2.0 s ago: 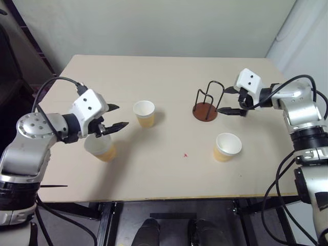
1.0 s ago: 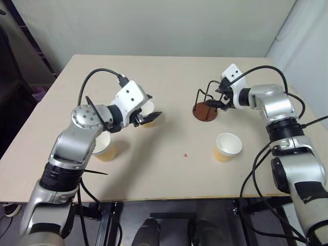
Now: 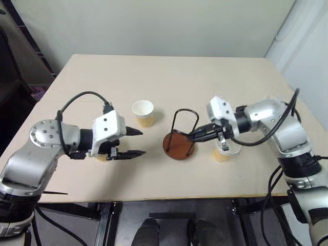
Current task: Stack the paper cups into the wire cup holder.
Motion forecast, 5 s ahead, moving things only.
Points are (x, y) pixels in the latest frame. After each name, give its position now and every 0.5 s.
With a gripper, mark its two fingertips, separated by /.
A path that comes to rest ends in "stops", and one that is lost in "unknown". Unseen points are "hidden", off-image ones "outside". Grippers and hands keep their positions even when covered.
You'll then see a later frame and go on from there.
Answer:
wire cup holder with wooden base: (180, 136) (182, 143) (183, 147) (183, 149) (183, 149) (183, 149) (182, 149) (180, 150) stops
yellow paper cup: (227, 147) (226, 147) (225, 146) (224, 146) (216, 129) (200, 110) (191, 128) (181, 146) stops
yellow paper cup: (100, 146) (100, 146) (99, 147) (99, 147) (98, 148) (96, 149) (94, 150) (91, 151) (91, 151) (90, 151) (132, 134)
yellow paper cup: (145, 114) (144, 114) (142, 115) (142, 115) (141, 115) (140, 115) (139, 115) stops
left gripper: (143, 134)/(146, 152) (149, 135)/(150, 154) (150, 133)/(152, 152) (151, 128)/(153, 148) (142, 124)/(146, 143) (133, 120)/(138, 139) (117, 128)/(121, 147) (80, 144)/(80, 166) (81, 155)/(80, 176) (93, 155)/(95, 163) (131, 138)/(133, 146)
right gripper: (187, 135)/(188, 139) (199, 138)/(203, 151) (216, 135)/(222, 158) (220, 143)/(226, 162) (220, 130)/(217, 138) (211, 112)/(205, 124) (193, 115)/(190, 130) (171, 89)/(172, 119) (166, 99)/(170, 132) (170, 99)/(172, 131) (200, 104)/(201, 135)

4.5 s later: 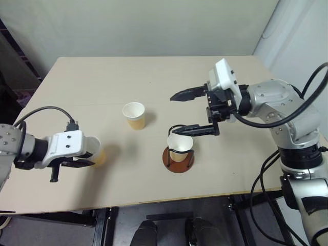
wire cup holder with wooden base: (180, 150) (180, 150) (180, 150) (181, 150) (183, 150) stops
yellow paper cup: (181, 146) (182, 146) (182, 146) (183, 146) (184, 146) stops
yellow paper cup: (90, 151) (132, 134) (175, 116) (181, 126) (184, 134) (187, 141) (189, 143) (191, 143) (188, 141) stops
yellow paper cup: (135, 115) (137, 116) (138, 116) (139, 116) (139, 116) (139, 116) (141, 115) (143, 111) (179, 115) (183, 129) (189, 141)
left gripper: (93, 155)/(95, 163) (131, 138)/(133, 146) (168, 120)/(171, 128) (161, 119)/(163, 128) (146, 111)/(148, 123) (130, 103)/(132, 119) (141, 109)/(142, 124) (140, 111)/(146, 119) (170, 115)/(178, 130) (179, 126)/(180, 140) (165, 131)/(157, 151)
right gripper: (170, 99)/(172, 131) (200, 104)/(201, 135) (230, 109)/(231, 138) (216, 106)/(215, 134) (200, 98)/(196, 126) (183, 91)/(177, 118) (188, 92)/(178, 116) (195, 103)/(189, 129) (233, 115)/(231, 143) (233, 113)/(229, 142) (231, 115)/(229, 142)

